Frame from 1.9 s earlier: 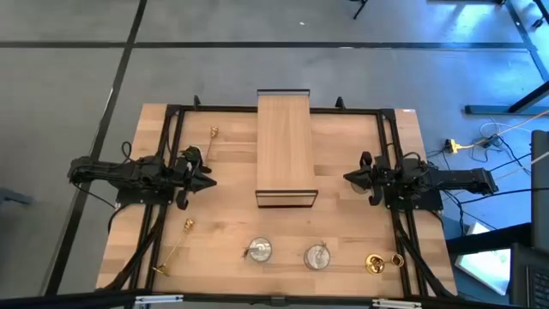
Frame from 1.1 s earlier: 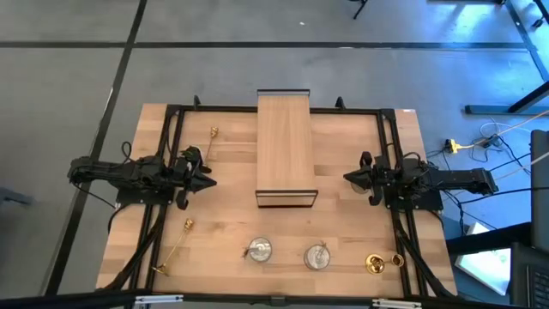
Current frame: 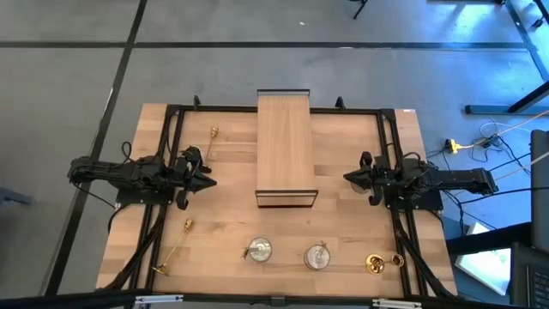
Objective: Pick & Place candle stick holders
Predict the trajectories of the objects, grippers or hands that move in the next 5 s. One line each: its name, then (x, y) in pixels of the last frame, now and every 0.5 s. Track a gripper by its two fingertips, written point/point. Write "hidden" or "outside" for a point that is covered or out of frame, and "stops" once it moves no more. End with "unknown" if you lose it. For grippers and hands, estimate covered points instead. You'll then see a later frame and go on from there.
robot's left gripper: (216, 184)/(216, 184) (217, 180)/(217, 180) (190, 156)/(190, 156) (178, 132)/(178, 132) (185, 138)/(185, 138) (191, 141)/(191, 141) (191, 141)/(191, 141) (193, 142)/(193, 142) stops
robot's right gripper: (344, 176)/(344, 176) (344, 176)/(344, 176) (350, 163)/(350, 163) (383, 128)/(383, 128) (419, 131)/(419, 131) (422, 144)/(422, 144) (372, 138)/(372, 138) (361, 160)/(359, 157) (356, 156)/(360, 145) (354, 156)/(363, 146) (344, 165)/(354, 153)

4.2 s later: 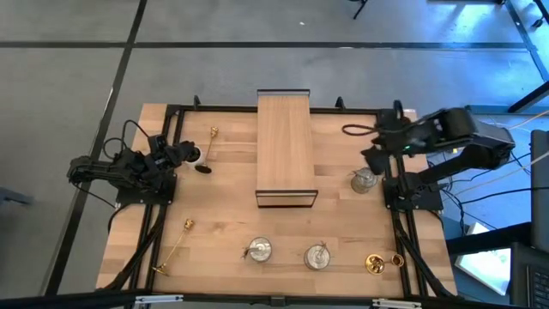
robot's right gripper: (360, 152)/(370, 142) (345, 160)/(354, 150) (343, 169)/(357, 152) (348, 176)/(359, 155) (366, 182)/(377, 163) (360, 181)/(371, 163) (361, 178)/(372, 159) (361, 189)/(372, 170) (358, 186)/(369, 168) (361, 191)/(373, 174) (359, 184)/(375, 170)

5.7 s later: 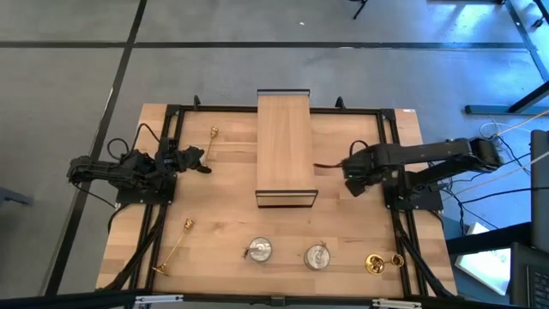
clear glass candle jar: (364, 180) (364, 180) (364, 180) (365, 179) (367, 179) (368, 178) (369, 177) (370, 177) (368, 176) (356, 175) (345, 175)
robot's right gripper: (358, 186)/(376, 173) (357, 184)/(375, 172) (359, 180)/(378, 168) (361, 183)/(380, 171) (362, 179)/(381, 168) (365, 176)/(385, 167) (365, 179)/(386, 172) (362, 181)/(383, 174) (355, 179)/(376, 173) (342, 180)/(362, 174) (331, 177)/(349, 170)

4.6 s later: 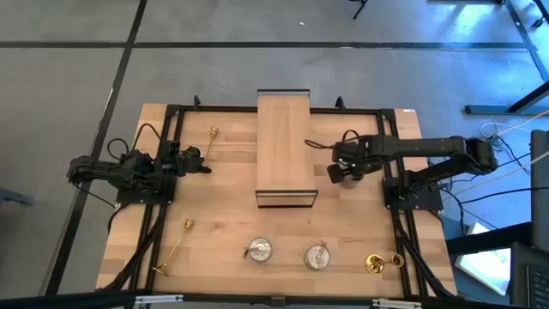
clear glass candle jar: (353, 175) (343, 175) stops
robot's right gripper: (334, 178)/(354, 173) (331, 178)/(348, 167) (335, 180)/(345, 161) (334, 187)/(346, 172) (326, 182)/(335, 165) (332, 180)/(331, 163) (321, 168)/(325, 150) (325, 151)/(333, 142) (337, 159)/(352, 155) (333, 184)/(349, 178) (332, 202)/(353, 194)

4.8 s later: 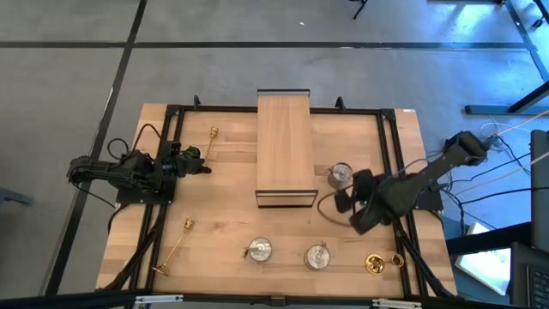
clear glass candle jar: (340, 176) (340, 176) (340, 176) (341, 174) (344, 171) (345, 170) (345, 170) (345, 170) (346, 168) (350, 164) (355, 160)
robot's right gripper: (337, 190)/(357, 181) (333, 207)/(354, 199) (336, 198)/(357, 191) (334, 182)/(355, 176) (337, 186)/(357, 183) (330, 190)/(350, 189) (332, 190)/(352, 188) (336, 187)/(356, 186) (338, 180)/(359, 175) (343, 173)/(364, 173) (350, 168)/(371, 171)

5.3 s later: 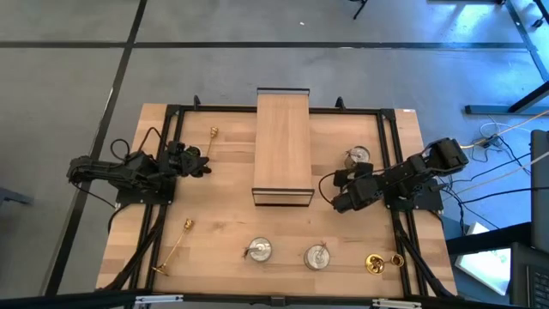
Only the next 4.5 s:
robot's right gripper: (346, 170)/(366, 173) (347, 168)/(368, 169) (351, 171)/(373, 173) (358, 160)/(381, 162) (354, 155)/(376, 155) (350, 155)/(371, 154) (350, 159)/(370, 156) (348, 157)/(368, 153) (350, 164)/(371, 160) (343, 159)/(363, 156)

